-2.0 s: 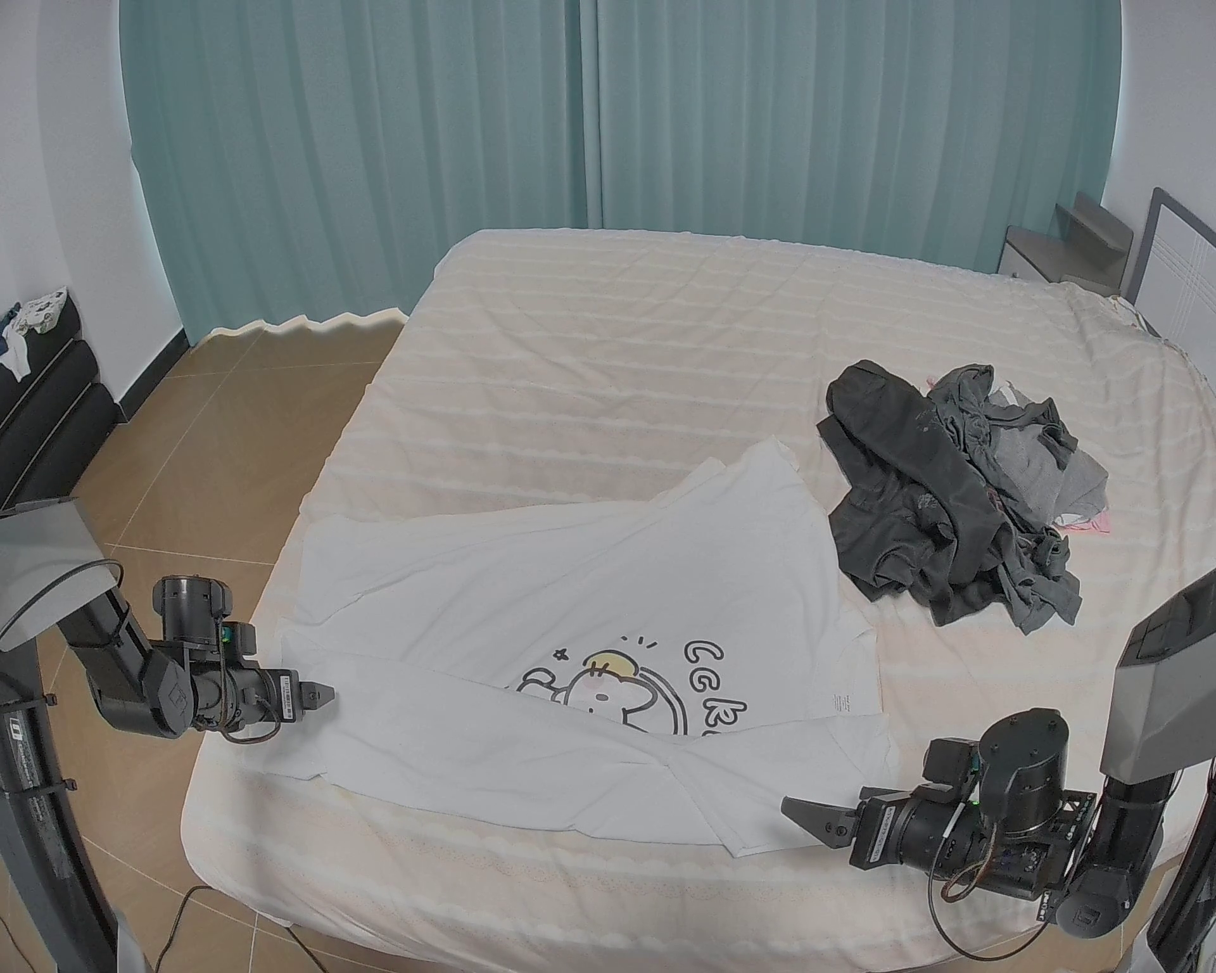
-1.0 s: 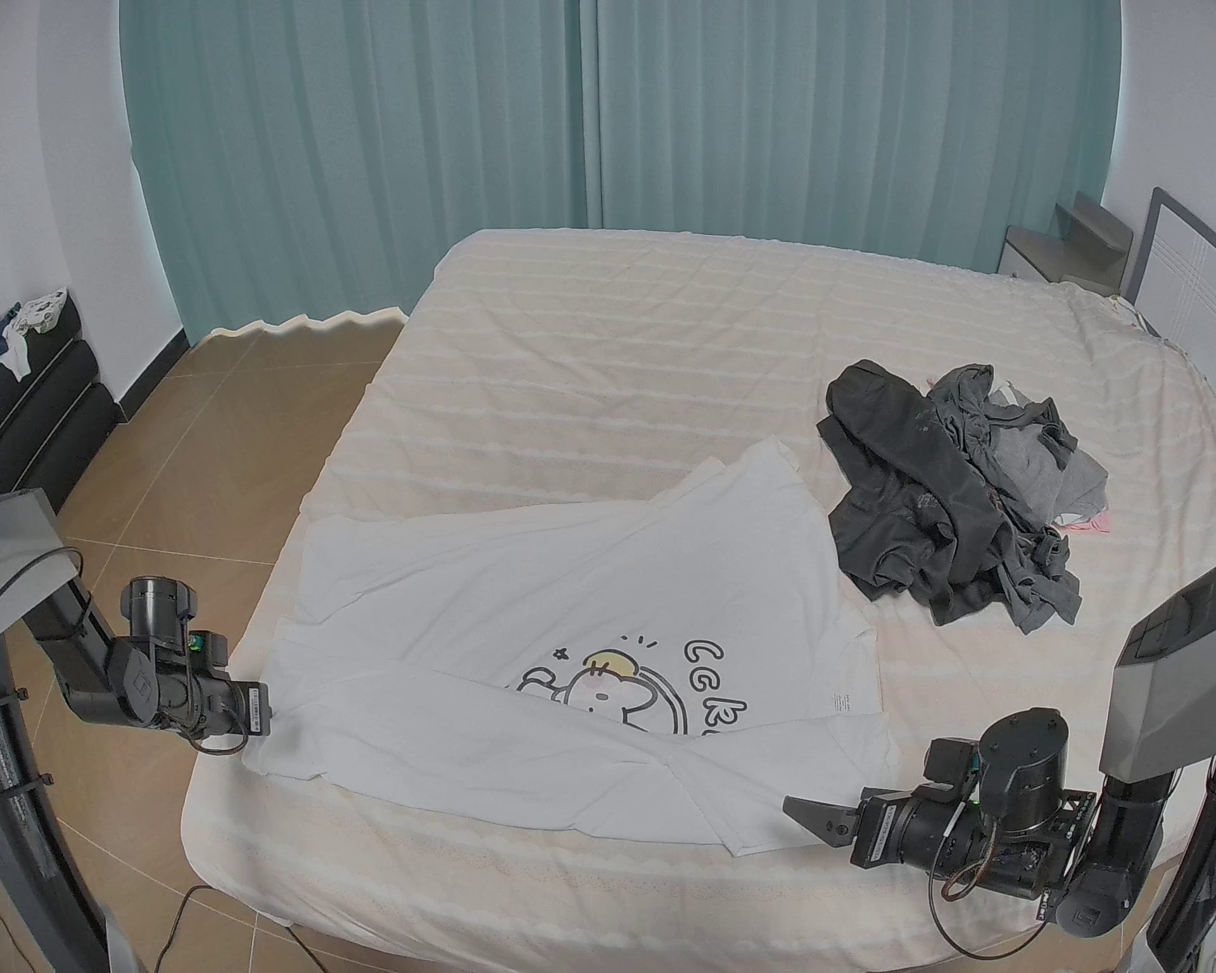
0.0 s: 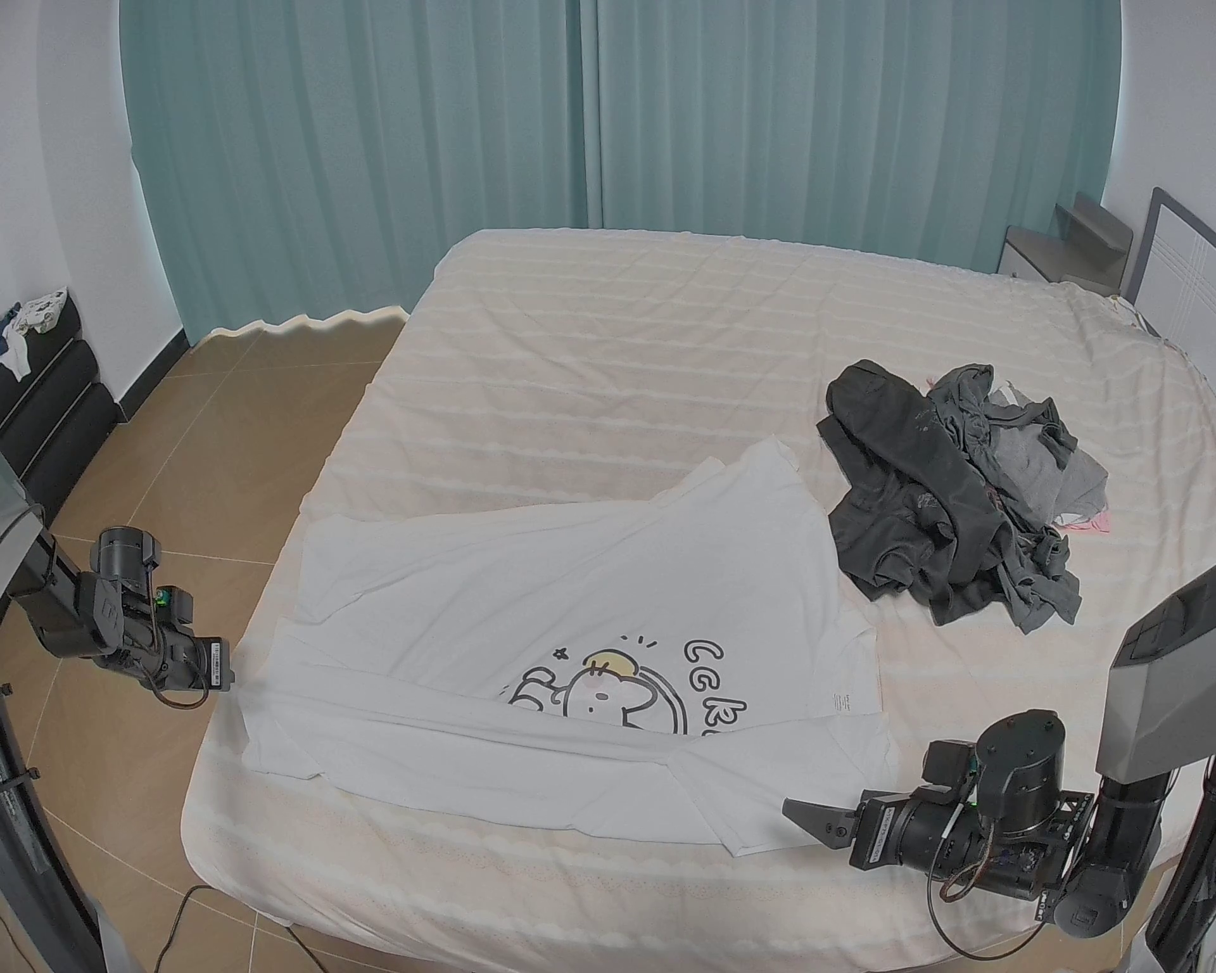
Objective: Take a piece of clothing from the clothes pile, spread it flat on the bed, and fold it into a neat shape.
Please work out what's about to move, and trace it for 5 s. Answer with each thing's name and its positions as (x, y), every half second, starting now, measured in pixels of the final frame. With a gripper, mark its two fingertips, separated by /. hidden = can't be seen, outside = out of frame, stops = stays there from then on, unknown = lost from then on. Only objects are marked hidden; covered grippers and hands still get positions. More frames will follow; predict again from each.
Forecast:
robot's left gripper: (224, 675)/(227, 675) (241, 732)/(244, 732) (213, 735)/(272, 742) (211, 716)/(276, 729) (231, 729)/(269, 737) (242, 730)/(244, 730) (225, 719)/(228, 719) (209, 716)/(212, 717) (187, 715)/(237, 729) (182, 713)/(243, 706) (177, 693)/(232, 663)

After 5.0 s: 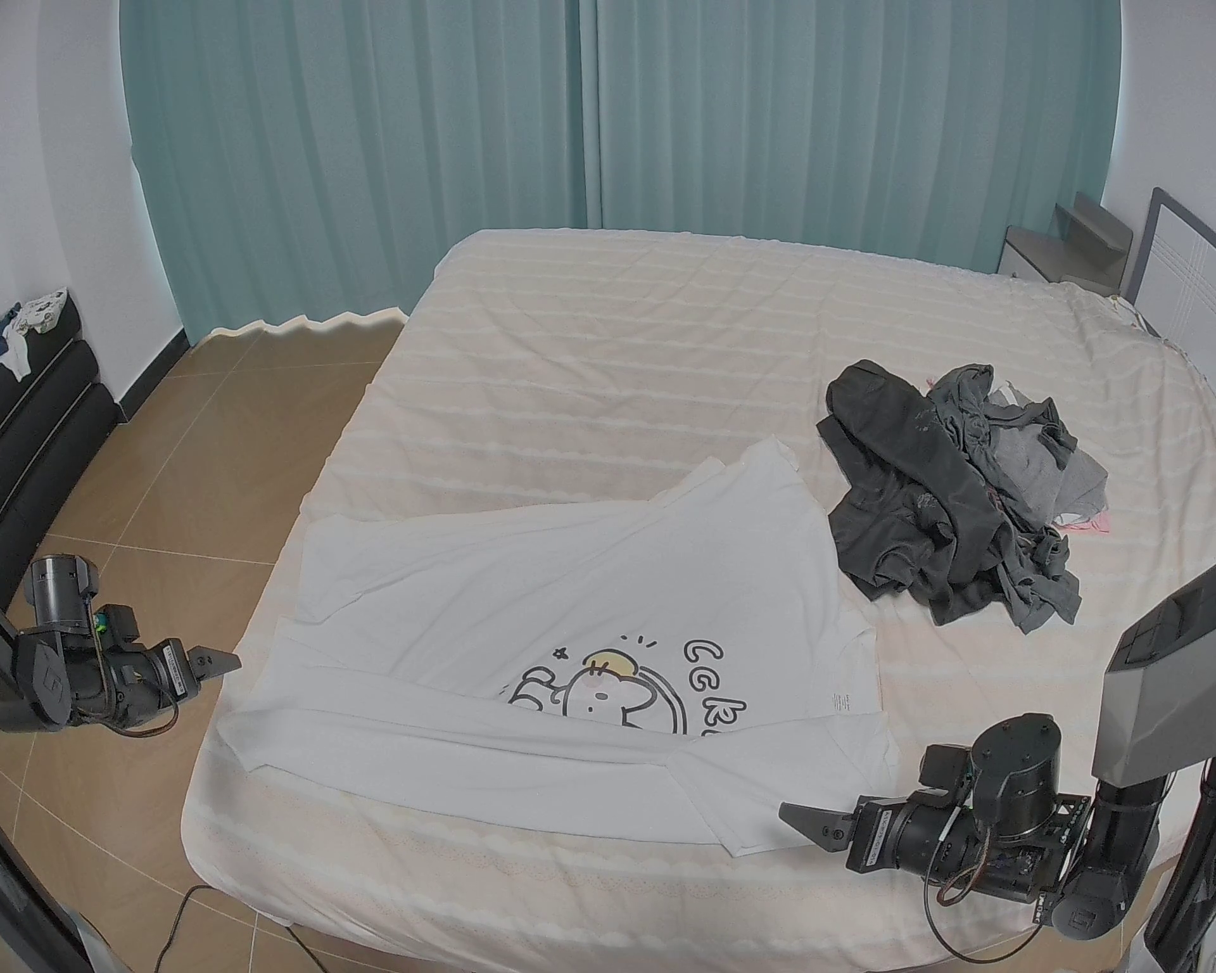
white printed T-shirt: (589, 663) (589, 694) (590, 712) (591, 718) (591, 718) (591, 718) (591, 718) (586, 711) stops
robot's left gripper: (177, 693)/(232, 663) (175, 684)/(230, 654) (167, 636)/(226, 610) (224, 571)/(286, 548) (285, 594)/(345, 572) (296, 594)/(355, 573) (324, 584)/(327, 583) (301, 533)/(303, 531) (287, 500)/(290, 498) stops
robot's right gripper: (786, 798)/(860, 793) (788, 794)/(862, 789) (822, 736)/(892, 739) (830, 678)/(902, 685) (828, 669)/(900, 676) (823, 652)/(895, 661) (812, 575)/(881, 593) (789, 543)/(856, 562) (778, 535)/(841, 556) (783, 529)/(807, 539) (805, 526)/(807, 527)

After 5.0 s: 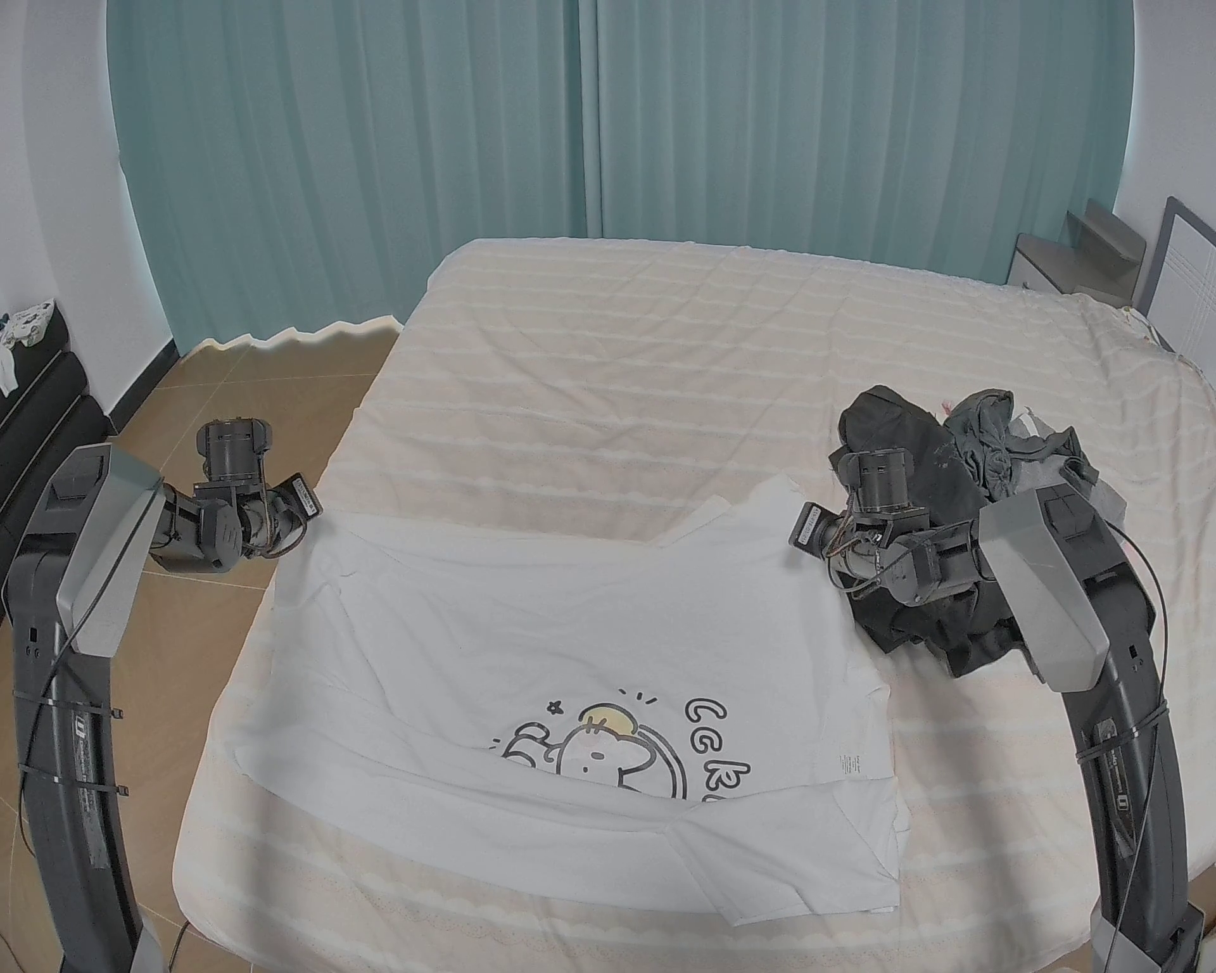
white printed T-shirt: (583, 703) (581, 697) (580, 699) (578, 697) (576, 694) (570, 724) (564, 754) (574, 768) (583, 782) stops
robot's left gripper: (289, 508)/(292, 506) (280, 499)/(283, 497) (266, 506)/(269, 505) (258, 483)/(260, 481) (262, 470)/(265, 469) (270, 513)/(274, 513) (249, 567)/(252, 567) (236, 645)/(239, 645) (239, 674)/(243, 674) (206, 675)/(269, 667) (178, 649)/(229, 617)
robot's right gripper: (805, 526)/(807, 527) (825, 523)/(828, 525) (830, 533)/(833, 535) (841, 561)/(844, 562) (855, 538)/(858, 540) (860, 588)/(862, 590) (858, 666)/(860, 666) (848, 747)/(850, 746) (842, 794)/(845, 793) (820, 803)/(879, 789) (854, 731)/(911, 723)

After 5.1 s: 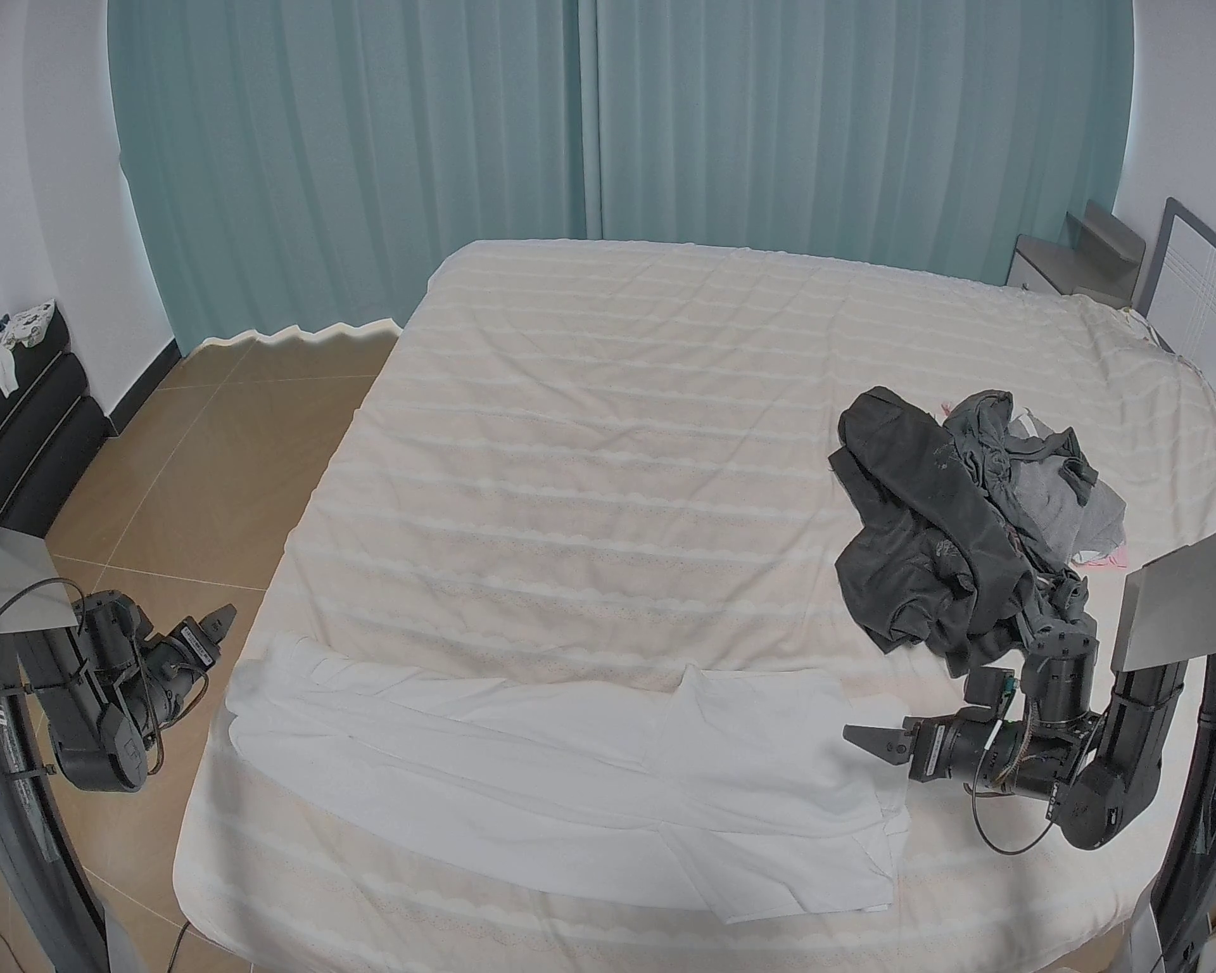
robot's left gripper: (181, 651)/(225, 609) (227, 663)/(242, 599) (234, 692)/(255, 638) (240, 709)/(266, 661) stops
robot's right gripper: (847, 720)/(905, 713) (786, 668)/(850, 680) (770, 667)/(835, 680) (757, 668)/(825, 678) (769, 686)/(772, 686) (776, 666)/(780, 666) (795, 662)/(799, 662) (804, 666)/(807, 666) (819, 672)/(823, 672) (815, 693)/(818, 693) (799, 697)/(803, 697)

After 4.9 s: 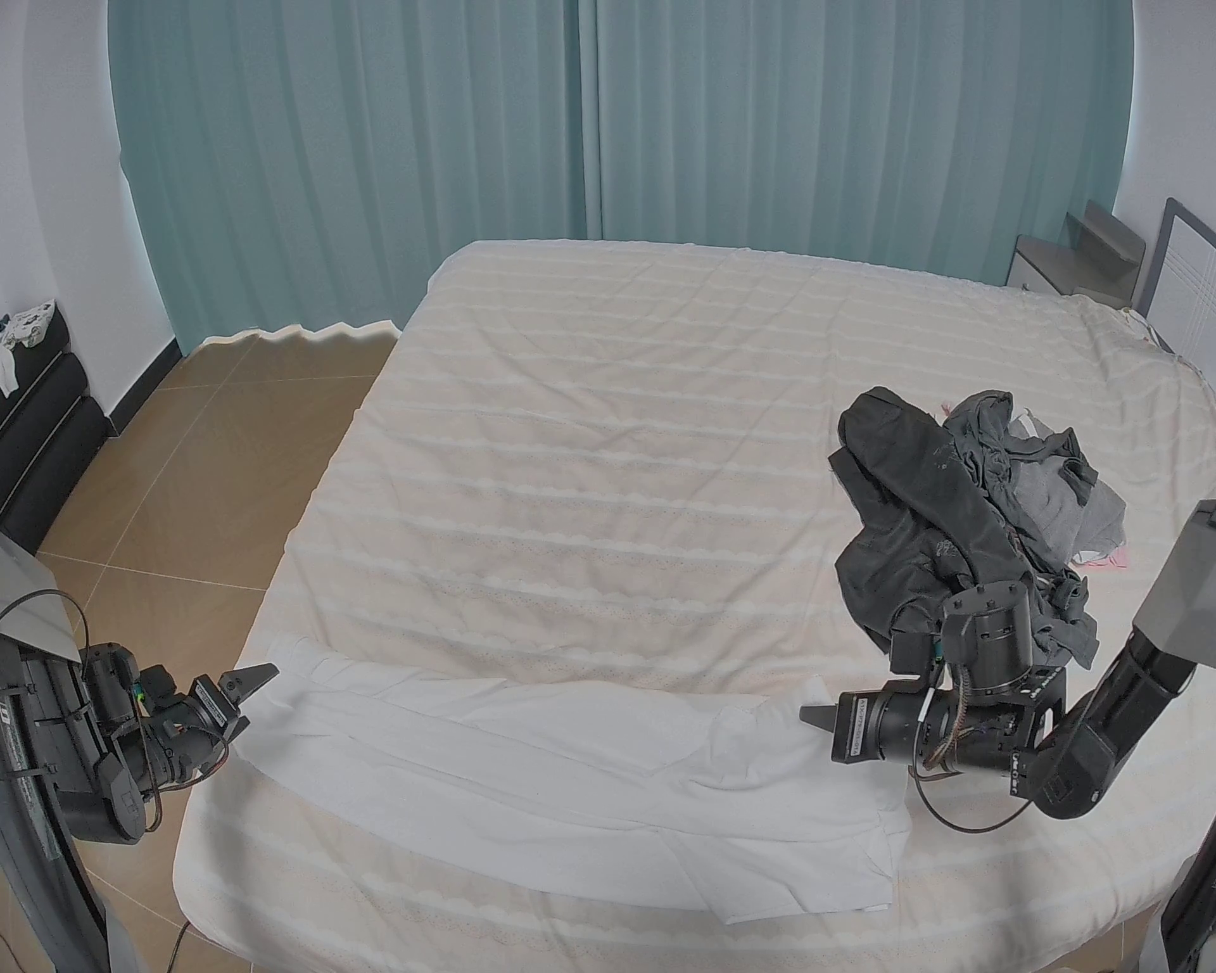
white printed T-shirt: (583, 789) (582, 790) (581, 791) (581, 791) (581, 791) (581, 791) (581, 791) (581, 791) (583, 791) (582, 791) (547, 779)
robot's left gripper: (242, 717)/(268, 669) (242, 717)/(268, 669) (238, 714)/(267, 667) (236, 671)/(284, 635) (228, 643)/(293, 642) (244, 660)/(304, 667) (255, 680)/(313, 686) (279, 696)/(339, 705) (299, 708)/(334, 713) (310, 713)/(317, 714) (257, 690)/(264, 690)
robot's right gripper: (802, 702)/(806, 701) (808, 702)/(812, 702) (781, 712)/(855, 712) (861, 684)/(926, 721) (891, 675)/(947, 715) (881, 703)/(937, 736) (879, 705)/(935, 737) stops

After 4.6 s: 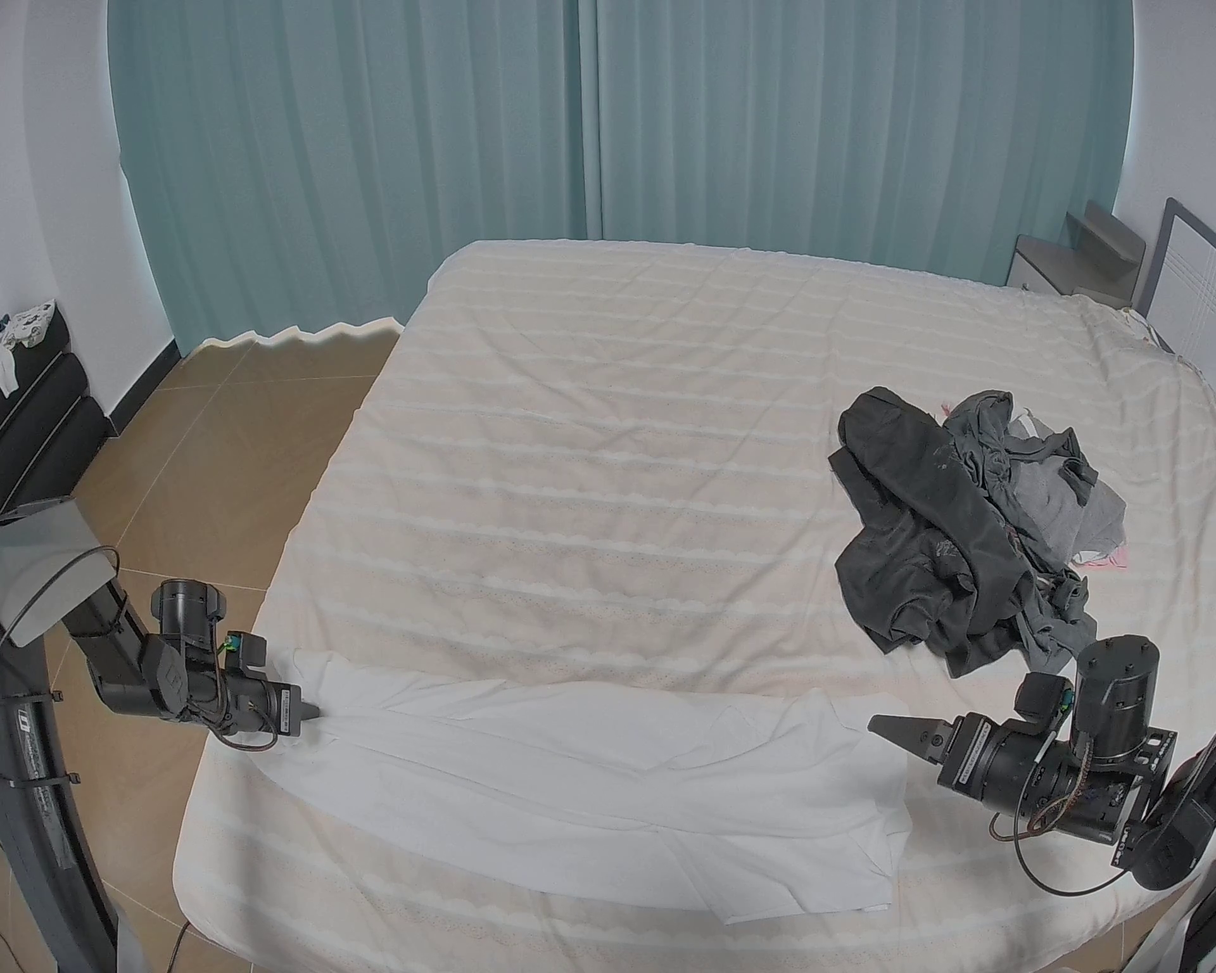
white printed T-shirt: (581, 791) (539, 777) (496, 763) (454, 749) (438, 742) (466, 746) (505, 752) (543, 758) (549, 771) stops
robot's left gripper: (304, 708)/(311, 709) (250, 688)/(257, 688) (208, 651)/(214, 649) (140, 612)/(145, 608) (133, 586)/(137, 581) (251, 583)/(259, 578) (452, 589)/(464, 585) (548, 641)/(567, 635) (500, 632)/(597, 591) (347, 682)/(428, 637) (271, 728)/(312, 665)
robot's right gripper: (876, 712)/(933, 743) (876, 713)/(933, 743) (877, 713)/(934, 743) (877, 714)/(934, 744) (879, 712)/(934, 743) (883, 707)/(938, 740) (884, 706)/(939, 739) (883, 707)/(938, 739) (877, 714)/(933, 745) (770, 710)/(841, 730) (569, 687)/(675, 701)

